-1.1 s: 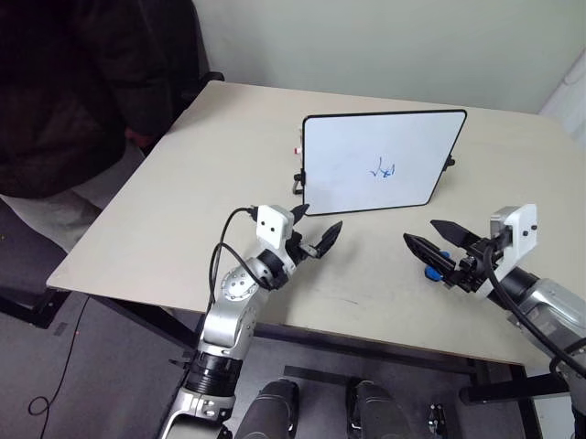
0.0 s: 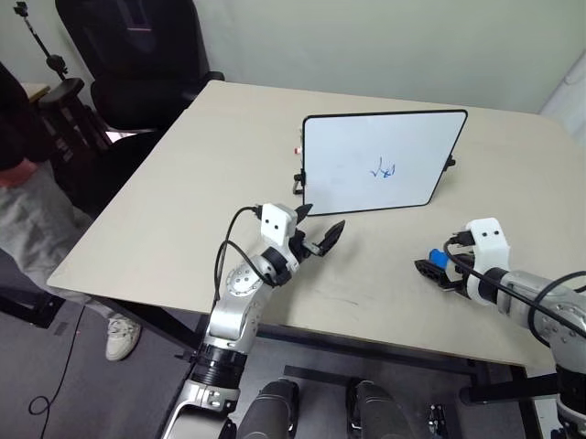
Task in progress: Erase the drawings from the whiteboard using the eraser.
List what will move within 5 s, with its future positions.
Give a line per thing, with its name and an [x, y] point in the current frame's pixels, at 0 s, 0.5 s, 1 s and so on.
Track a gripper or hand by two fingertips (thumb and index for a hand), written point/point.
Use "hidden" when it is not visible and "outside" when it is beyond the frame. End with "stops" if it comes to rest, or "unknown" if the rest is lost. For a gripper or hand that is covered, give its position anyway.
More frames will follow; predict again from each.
blue eraser: [437, 265] [439, 265] [441, 267] [436, 250] [401, 198] [374, 166] [380, 169] [380, 172] [381, 167] [376, 168] [358, 179]
right gripper: [415, 262]/[450, 254] [420, 262]/[450, 256] [420, 270]/[457, 262] [428, 255]/[443, 248] [394, 205]/[407, 199] [367, 174]/[381, 167] [375, 180]/[386, 171] [374, 183]/[387, 174] [374, 178]/[387, 170] [369, 178]/[383, 170] [354, 187]/[367, 179]
human hand: [36, 166]/[23, 182] outside [5, 209]/[2, 215] [20, 193]/[12, 207] [32, 185]/[22, 199] [28, 187]/[17, 203] [18, 200]/[8, 215] [12, 202]/[5, 215] [14, 199]/[6, 213] [16, 197]/[6, 211] outside

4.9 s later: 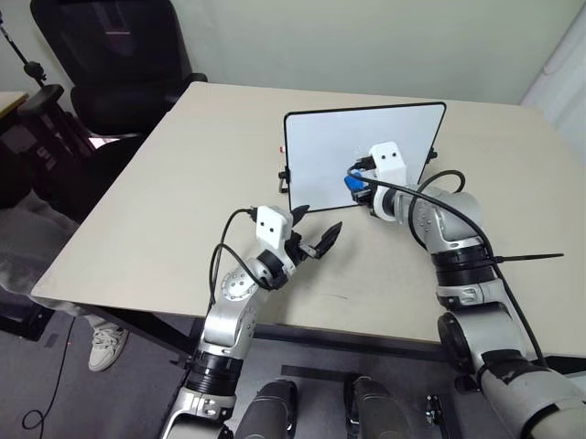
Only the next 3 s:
blue eraser: [356, 185] [367, 155] [363, 178] [367, 174] [394, 155] [424, 230] [432, 257]
right gripper: [353, 193]/[364, 185] [362, 163]/[375, 156] [357, 187]/[371, 179] [362, 182]/[375, 175] [388, 163]/[403, 157] [419, 236]/[433, 231] [434, 234]/[466, 231]
human hand: outside outside [25, 185]/[14, 200] [21, 192]/[12, 206] [6, 210]/[3, 217] [19, 192]/[11, 204] [40, 175]/[27, 191]

